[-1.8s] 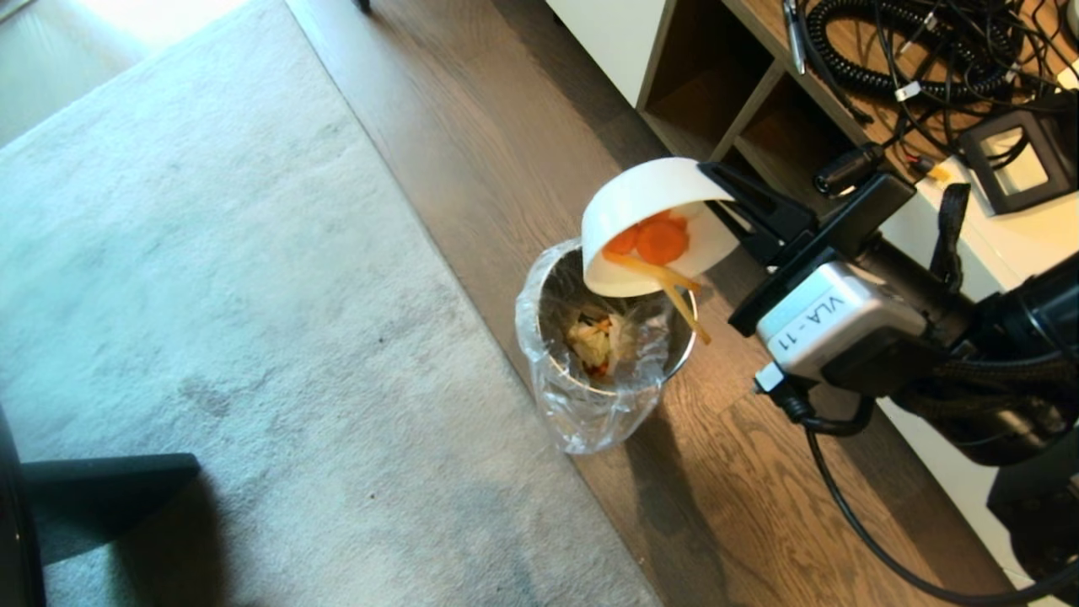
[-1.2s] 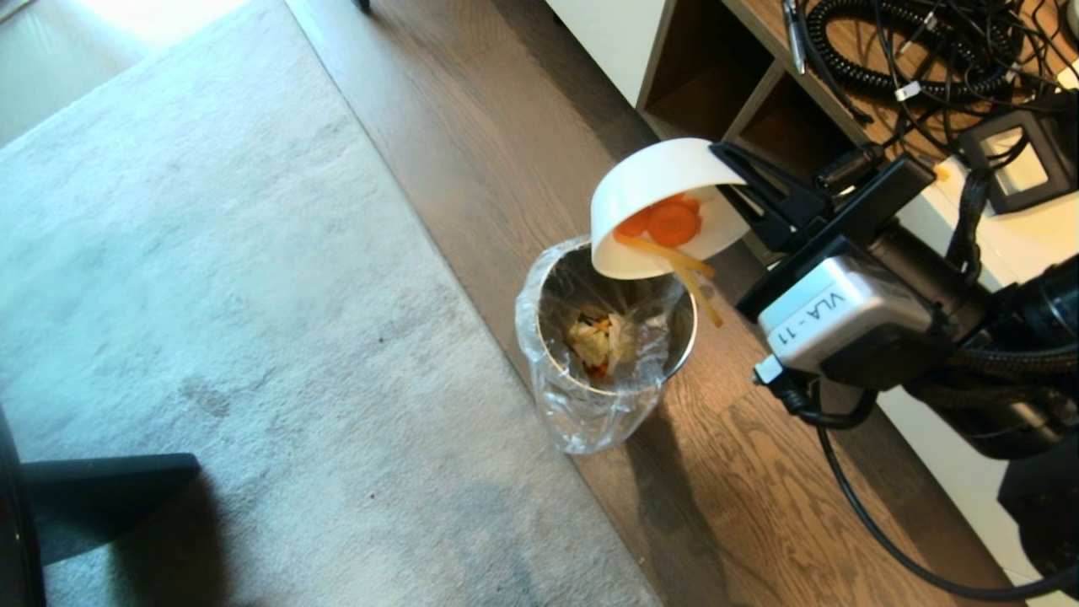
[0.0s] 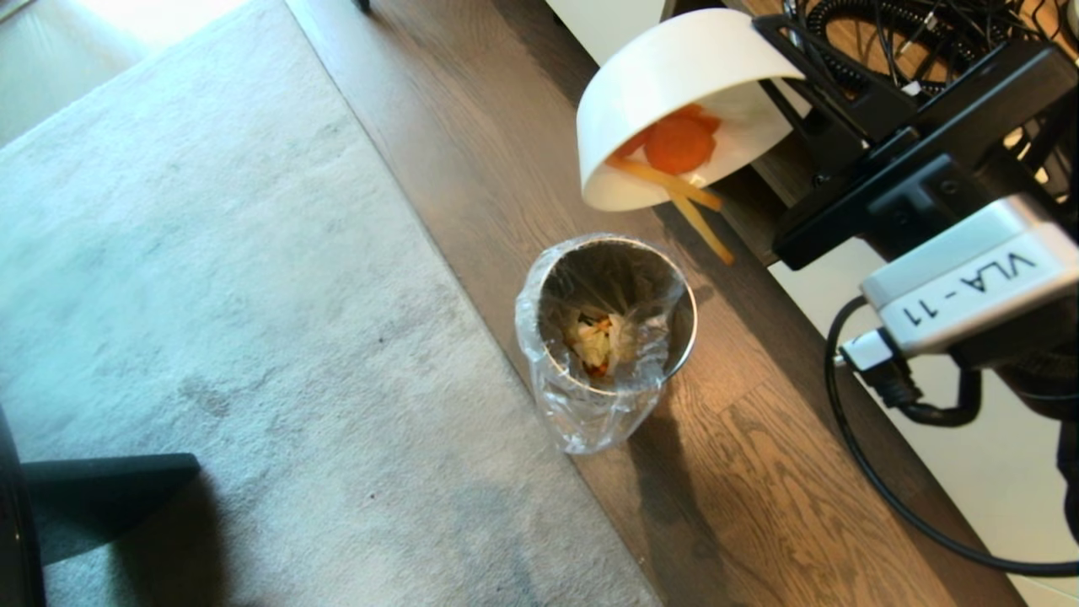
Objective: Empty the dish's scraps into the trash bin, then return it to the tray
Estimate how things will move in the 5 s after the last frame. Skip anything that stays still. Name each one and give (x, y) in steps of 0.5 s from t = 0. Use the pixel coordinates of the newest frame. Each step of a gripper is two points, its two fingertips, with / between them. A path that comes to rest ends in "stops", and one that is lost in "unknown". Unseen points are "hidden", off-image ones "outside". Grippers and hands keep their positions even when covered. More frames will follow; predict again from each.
white bowl: (691, 108) (687, 92) (683, 78) (700, 79) (727, 94) (751, 183) (809, 260) (872, 371) (941, 538) (977, 581) (1006, 605)
carrot slices and yellow vegetable strips: (674, 153) (630, 258) (592, 349) stops
robot's right gripper: (775, 17)/(784, 7) outside outside outside outside (819, 136)/(825, 132) (873, 203)/(879, 201) (921, 354)/(926, 353) (981, 523)/(985, 522) outside outside

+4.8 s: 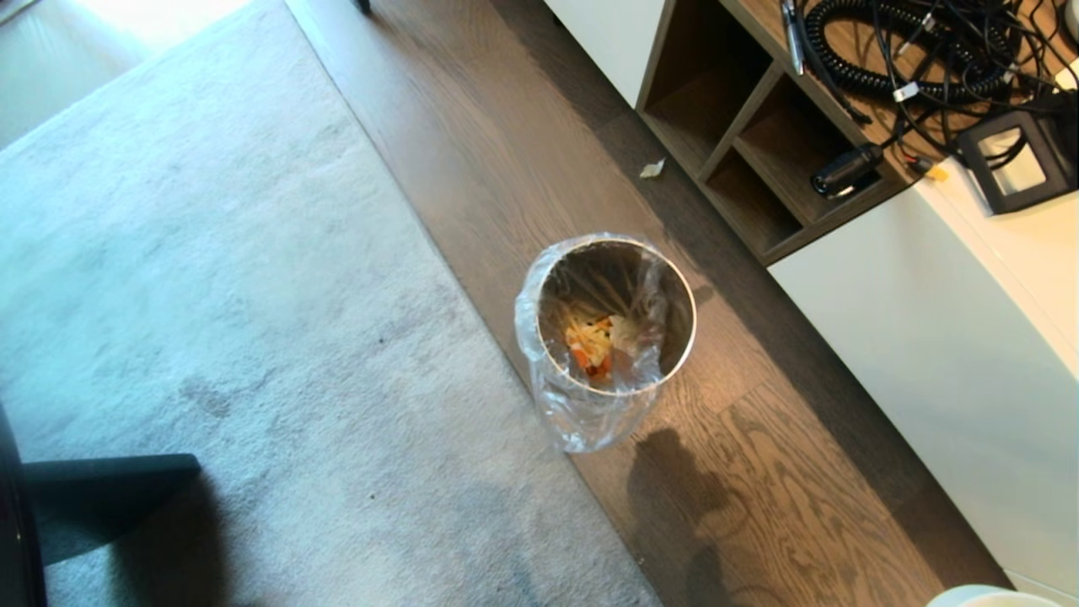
white bowl: (998, 605) (1018, 605) (1031, 605) stops
carrot slices and yellow vegetable strips: (592, 349) (592, 349) (592, 349) (592, 349) (592, 349) (592, 349) (592, 349) (592, 349) (591, 353) (589, 360) (587, 375)

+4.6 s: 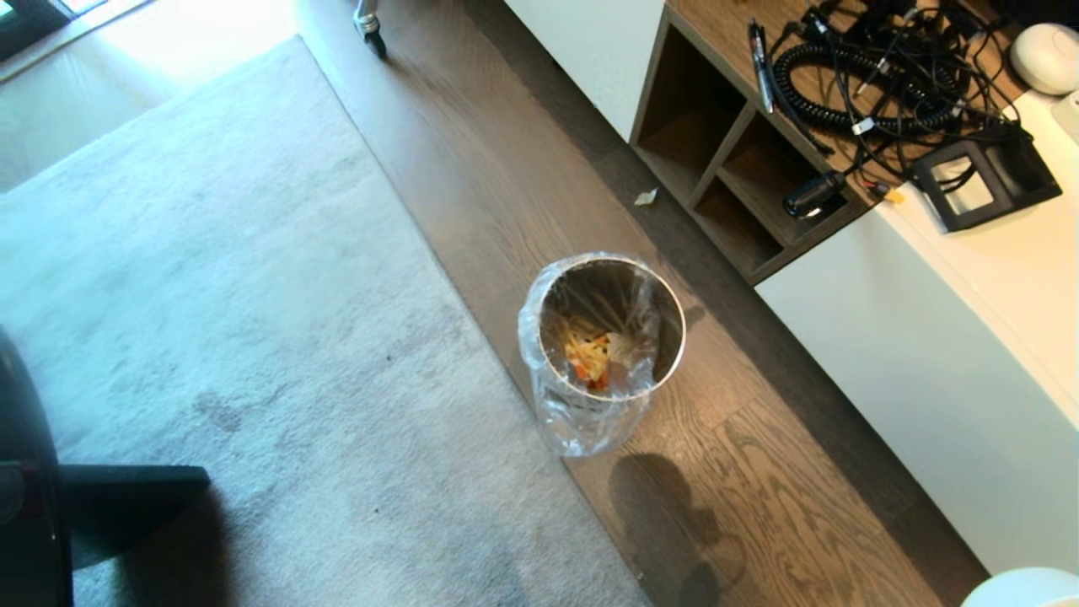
carrot slices and yellow vegetable strips: (588, 361) (587, 379) (586, 398) (585, 417) (586, 437) (586, 458) hidden hidden hidden hidden hidden

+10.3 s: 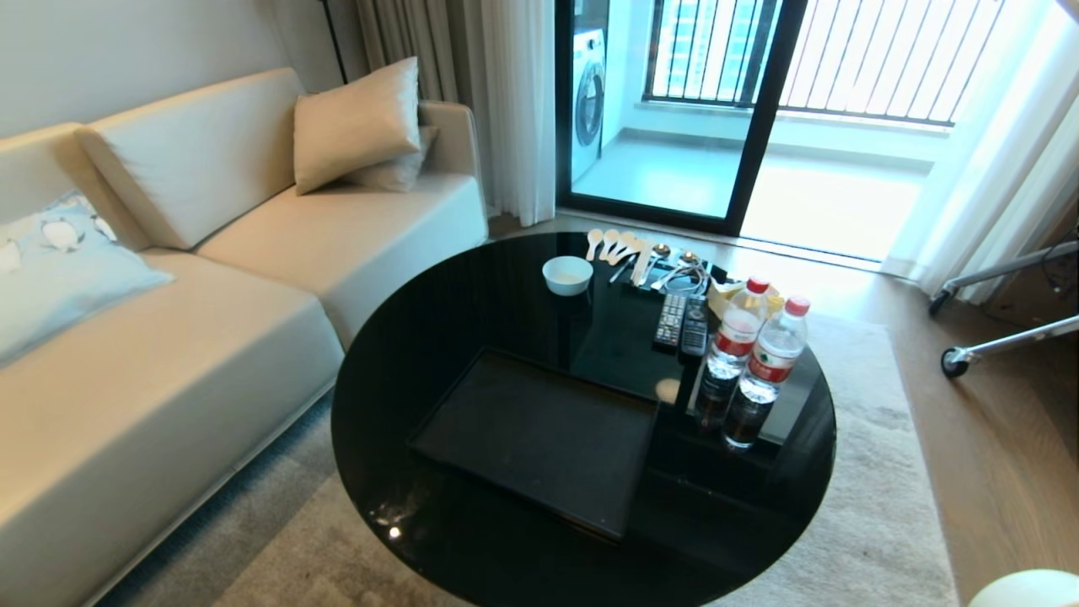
white bowl: (1037, 605) (1037, 605) (1037, 605) (1059, 605) (1077, 605) (1031, 446) (838, 307) (733, 343) (629, 379) (579, 416) (571, 428)
robot's right gripper: outside outside outside outside outside outside (876, 276)/(879, 274) (719, 309)/(721, 307) (635, 353)/(638, 352) (609, 409)/(612, 408) (600, 427)/(603, 427)

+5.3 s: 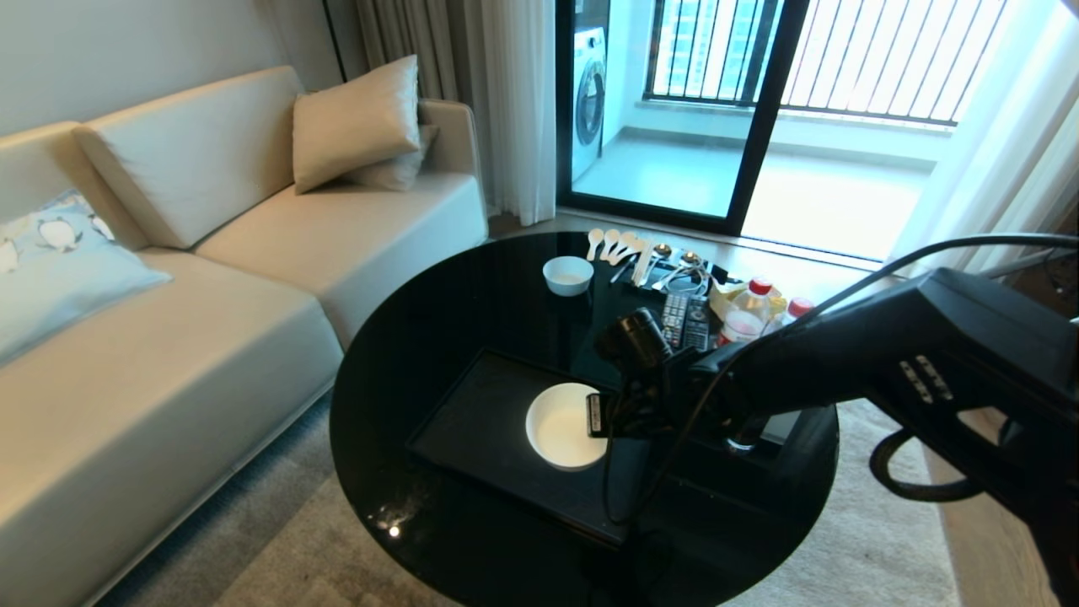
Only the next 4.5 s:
white bowl: (568, 425) (582, 426) (592, 428) stops
robot's right gripper: (601, 430)/(604, 430) (615, 431)/(618, 431) (624, 436)/(627, 436) (626, 437)/(631, 438) (611, 431)/(650, 436) (618, 397)/(673, 401) (656, 387)/(721, 374) (757, 406)/(799, 394) (870, 411)/(872, 410) (946, 432)/(948, 432)

